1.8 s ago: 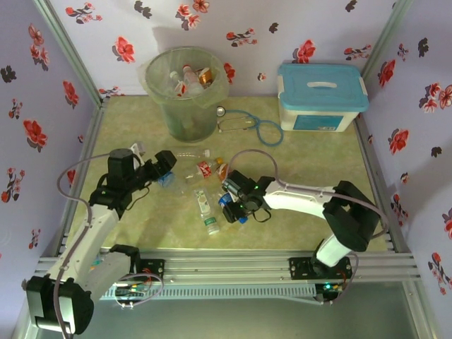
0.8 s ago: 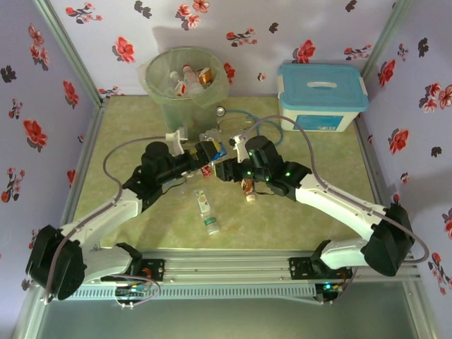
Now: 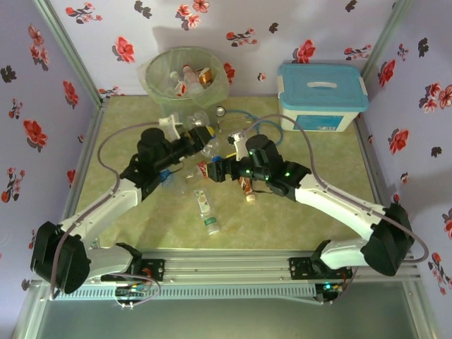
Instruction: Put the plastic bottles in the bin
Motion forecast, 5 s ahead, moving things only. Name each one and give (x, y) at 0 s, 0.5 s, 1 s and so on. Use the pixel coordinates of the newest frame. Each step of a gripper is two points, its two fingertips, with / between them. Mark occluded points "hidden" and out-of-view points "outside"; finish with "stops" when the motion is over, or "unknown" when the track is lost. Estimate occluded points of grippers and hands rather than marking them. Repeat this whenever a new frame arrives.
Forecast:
Pepsi bottle with blue cap: (205, 136) (167, 62) (182, 62) (184, 71) (182, 76) (180, 92) (177, 96) stops
robot's left gripper: (206, 134)/(213, 130) (164, 60)/(174, 55) (181, 61)/(189, 55) (187, 76)/(201, 67) (184, 77)/(201, 68) (163, 69)/(186, 63) (158, 96)/(180, 91) (148, 127)/(169, 120) (161, 176)/(176, 161) (170, 171)/(183, 156) (168, 171)/(181, 156)
robot's right gripper: (208, 166)/(227, 158) (225, 167)/(246, 160) (234, 175)/(256, 169) (235, 176)/(258, 171) (234, 178)/(257, 173) (240, 178)/(262, 173) (248, 187)/(264, 184) (243, 191)/(258, 188) (241, 191)/(254, 188) (240, 189)/(252, 188) (241, 192)/(256, 191)

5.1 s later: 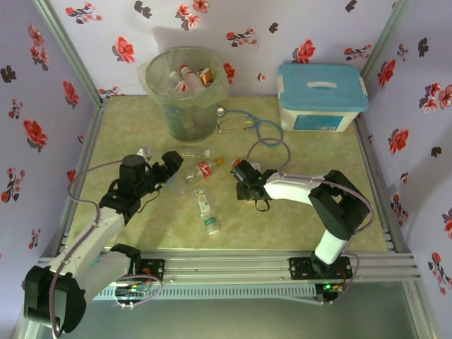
brown coffee bottle: (244, 180) (244, 163) (225, 157) (214, 156) (207, 150) (192, 105) (177, 62) (172, 70) (169, 77) (167, 83) (165, 86)
robot's left gripper: (168, 172)/(181, 157) (171, 161)/(182, 147) (204, 149)/(214, 140) (209, 149)/(220, 141) (210, 146)/(216, 141) (178, 71)/(188, 65) (168, 47)/(178, 40) (159, 39)/(178, 39) (168, 58)/(186, 61) (170, 68)/(183, 70) (156, 53)/(178, 53)
robot's right gripper: (243, 192)/(256, 191) (247, 184)/(255, 183) (223, 176)/(229, 174) (211, 178)/(216, 176) (208, 178)/(220, 172) (226, 166)/(249, 159) (244, 175)/(269, 170) (248, 181)/(273, 176) (247, 181)/(272, 177) (248, 183)/(273, 178) (235, 193)/(259, 185)

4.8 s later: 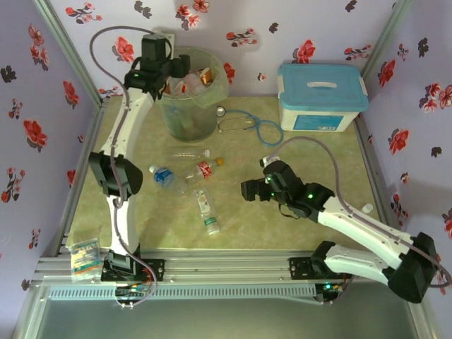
clear bottle with green label: (206, 210) (206, 210) (205, 210) (205, 210) (204, 203) (213, 181) (214, 174) (213, 173) (202, 138) (189, 95) (181, 70)
robot's left gripper: (166, 59)/(184, 60) (149, 83)/(173, 81) (147, 153)/(167, 144) (150, 171)/(166, 159) (153, 170)/(167, 157) (167, 160)/(178, 148) (202, 166)/(211, 155) (208, 161)/(213, 154) (203, 160)/(209, 153) (185, 82)/(194, 80) (169, 44)/(183, 45)
robot's right gripper: (246, 185)/(270, 180) (216, 211)/(239, 197) (208, 222)/(228, 208) (209, 227)/(221, 219) (212, 225)/(220, 219) (221, 195)/(230, 191) (214, 190)/(222, 186) (213, 188)/(221, 184) (218, 180)/(242, 170) (246, 168)/(271, 165) (254, 172)/(280, 170)

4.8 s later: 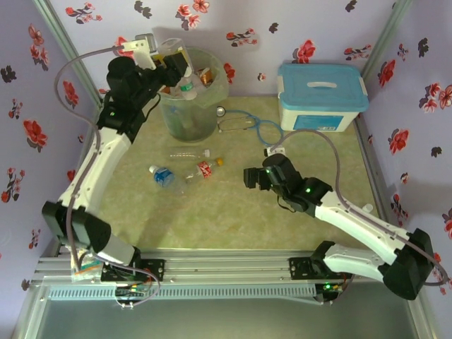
clear bottle with green label: (181, 69) (182, 72) (183, 75) (182, 77) (179, 78) (178, 78) (178, 79) (177, 79) (178, 81) stops
robot's left gripper: (170, 54)/(182, 53) (174, 42)/(188, 45) (174, 59)/(190, 63) (171, 55)/(188, 58) (171, 57)/(186, 57) (171, 61)/(186, 62) (168, 66)/(190, 66) (165, 44)/(174, 44) (176, 69)/(182, 68) (164, 60)/(180, 59) (128, 101)/(154, 96)
robot's right gripper: (250, 171)/(276, 169) (259, 177)/(285, 176) (259, 177)/(285, 176) (259, 177)/(284, 177) (260, 180)/(286, 179) (259, 180)/(285, 180) (260, 181)/(285, 181) (257, 181)/(283, 181) (258, 180)/(283, 180) (257, 181)/(282, 181) (251, 172)/(277, 169)

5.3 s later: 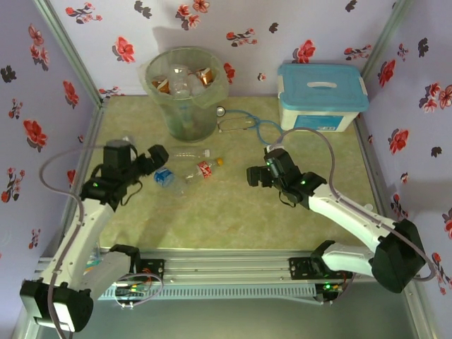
clear bottle with green label: (180, 83) (180, 83) (180, 83) (180, 83) (180, 83) (180, 83) (181, 84) (182, 87) (182, 89) (188, 89) (191, 88)
blue-label water bottle with white cap: (168, 180) (168, 180) (167, 180) (165, 181) (153, 136) (142, 73) (153, 60) (159, 69) (160, 68) (169, 70) (171, 70)
robot's left gripper: (143, 165)/(163, 152) (159, 189)/(169, 169) (163, 192)/(169, 175) (168, 187)/(172, 174) (154, 177)/(160, 166) (136, 72)/(150, 67) (149, 67)/(161, 64) (148, 73)/(169, 68) (151, 69)/(162, 67) (160, 72)/(170, 72) (168, 73)/(183, 75)
robot's right gripper: (253, 171)/(279, 168) (252, 169)/(277, 167) (255, 169)/(280, 168) (256, 171)/(282, 170) (256, 173)/(282, 172) (257, 171)/(282, 171) (265, 176)/(290, 177) (265, 176)/(291, 177) (264, 177)/(290, 179) (262, 177)/(287, 178) (260, 177)/(285, 178)

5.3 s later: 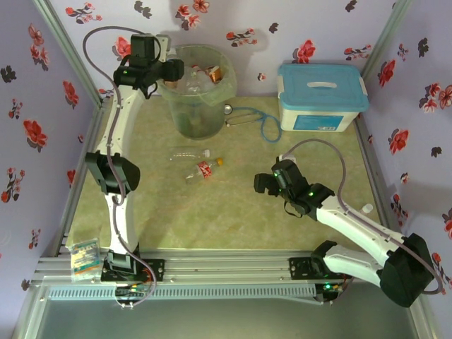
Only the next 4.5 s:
red-label bottle with yellow cap: (203, 170) (203, 170) (203, 170) (203, 170) (203, 170) (203, 170) (205, 170) (210, 171) (211, 168) (213, 145)
robot's left gripper: (163, 66)/(179, 67) (167, 66)/(177, 67) (163, 73)/(171, 75) (157, 72)/(179, 79) (163, 119)/(189, 131) (187, 161)/(207, 172) (193, 169)/(213, 180) (199, 174)/(213, 182) (201, 174)/(211, 180) (204, 154)/(216, 160)
robot's right gripper: (261, 178)/(285, 180) (259, 180)/(283, 181) (254, 182)/(278, 183) (251, 177)/(275, 178) (258, 163)/(282, 164) (264, 161)/(288, 163) (266, 163)/(290, 166) (268, 164)/(292, 168) stops

